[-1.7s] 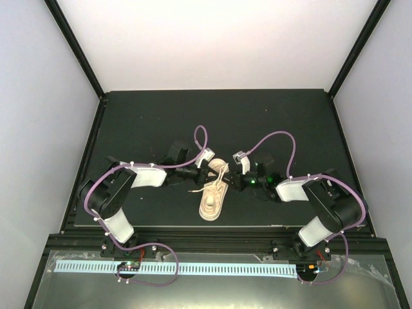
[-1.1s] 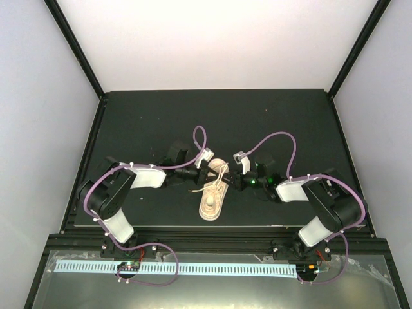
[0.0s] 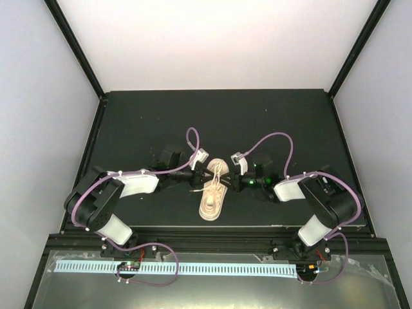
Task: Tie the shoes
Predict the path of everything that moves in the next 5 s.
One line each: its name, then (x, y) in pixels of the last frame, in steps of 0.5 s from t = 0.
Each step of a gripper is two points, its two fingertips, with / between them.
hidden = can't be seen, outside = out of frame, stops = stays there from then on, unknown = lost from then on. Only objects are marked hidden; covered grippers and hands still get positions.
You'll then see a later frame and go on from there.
cream shoelace: (212, 180) (212, 181) (212, 181) (212, 181) (213, 180) (215, 179) (216, 178) (216, 178) (218, 176) (222, 173) (223, 174)
left gripper: (214, 174)/(213, 177) (214, 173)/(213, 177) (214, 172)/(213, 177) (215, 171)/(214, 176) (216, 172)/(215, 175) (216, 171)/(214, 174) (214, 169)/(213, 171) (213, 171)/(212, 173) (207, 169)/(206, 171) (195, 162)/(195, 164) (171, 164)/(171, 166)
right gripper: (220, 176)/(219, 180) (218, 177)/(217, 181) (216, 177)/(215, 181) (218, 176)/(217, 181) (222, 172)/(221, 179) (224, 174)/(223, 179) (225, 177)/(225, 180) (226, 177)/(225, 180) (233, 174)/(232, 176) (247, 167)/(246, 169) (269, 169)/(268, 172)

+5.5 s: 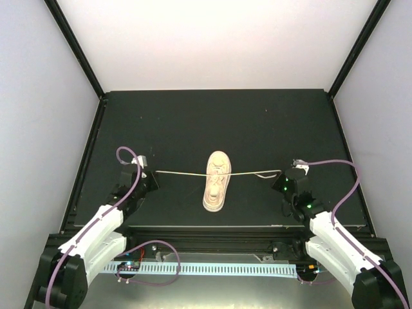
cream shoelace: (221, 174) (225, 175) (231, 174) (231, 174) (232, 173) (232, 172) (230, 169) (220, 169) (215, 170) (213, 171) (212, 171)
left gripper: (156, 171)/(156, 173) (179, 173)/(179, 176) (205, 178)/(204, 182) (203, 177)/(203, 181) (207, 175)/(205, 179) (209, 173)/(207, 175) (212, 168)/(212, 170) (216, 172)/(215, 174) stops
right gripper: (278, 173)/(277, 176) (274, 173)/(272, 175) (269, 172)/(268, 175) (268, 172)/(267, 174) (267, 171)/(266, 174) (266, 170)/(265, 173) (259, 158)/(257, 161) (221, 143)/(221, 147) (221, 161)/(221, 165) (219, 169)/(218, 172) (216, 169)/(215, 173)

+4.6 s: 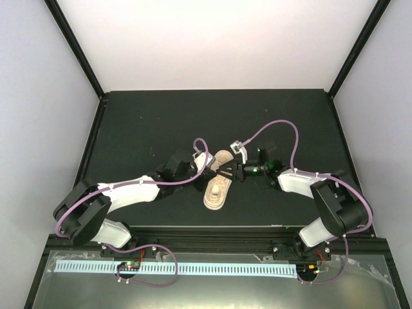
cream shoelace: (212, 171) (212, 171) (211, 171) (208, 171) (208, 171) (208, 171) (207, 172) (211, 176) (216, 180) stops
left gripper: (217, 173)/(216, 175) (217, 173)/(216, 175) (218, 174)/(215, 179) (196, 162)/(193, 171) (199, 155)/(192, 164) (196, 159)/(192, 162) (195, 161)/(192, 164) (220, 177)/(219, 180) (238, 204)/(235, 206) (230, 187)/(225, 192) (224, 173)/(221, 177)

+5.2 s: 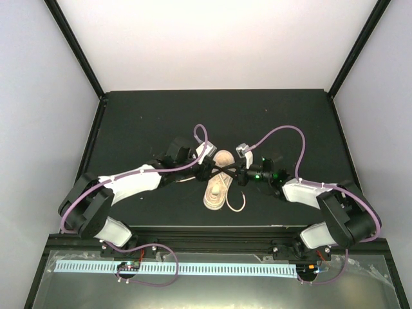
left gripper: (222, 169)/(220, 172) (223, 170)/(222, 173) (224, 168)/(223, 171) (221, 167)/(220, 169) (220, 168)/(220, 170) (220, 168)/(219, 170) (219, 170)/(218, 172) (215, 180)/(214, 182) (216, 178)/(215, 180) (217, 175)/(216, 179) (218, 174)/(217, 177)
right gripper: (221, 168)/(221, 171) (222, 168)/(222, 171) (223, 168)/(223, 171) (226, 172)/(226, 177) (234, 189)/(234, 195) (225, 191)/(225, 194) (225, 185)/(225, 187) (227, 167)/(227, 170) (225, 171)/(225, 173) (223, 174)/(223, 177) (222, 177)/(222, 180)

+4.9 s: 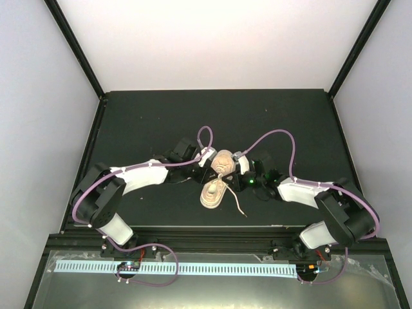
left gripper: (218, 174)/(217, 178) (217, 172)/(216, 176) (216, 170)/(215, 174) (216, 171)/(215, 174) (217, 170)/(216, 173) (216, 174)/(215, 177) (215, 176)/(214, 179) (210, 163)/(207, 171) (215, 164)/(208, 172) (216, 169)/(206, 176) (216, 171)/(205, 177)
right gripper: (222, 177)/(222, 180) (221, 175)/(221, 178) (219, 171)/(219, 174) (217, 175)/(217, 179) (216, 178)/(216, 182) stops

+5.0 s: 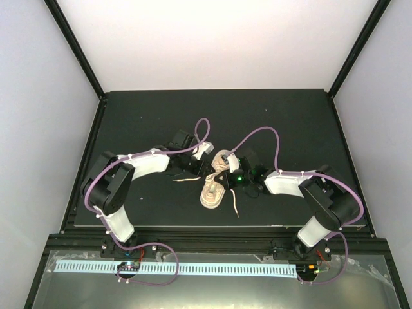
left gripper: (216, 171)/(205, 177) (218, 172)/(207, 178) (218, 173)/(210, 178) (217, 173)/(211, 178) (215, 174)/(212, 178) (215, 174)/(211, 178) (214, 174)/(211, 177) (212, 173)/(211, 176) (207, 172)/(206, 174) (200, 170)/(200, 173) (197, 169)/(196, 172)
right gripper: (214, 177)/(214, 180) (216, 177)/(216, 180) (217, 176)/(217, 181) (217, 176)/(217, 180) (217, 175)/(218, 178) (213, 179)/(213, 182) (210, 180)/(210, 184) (216, 174)/(217, 177) (224, 173)/(224, 176) (228, 173)/(228, 175) (229, 173)/(230, 176)

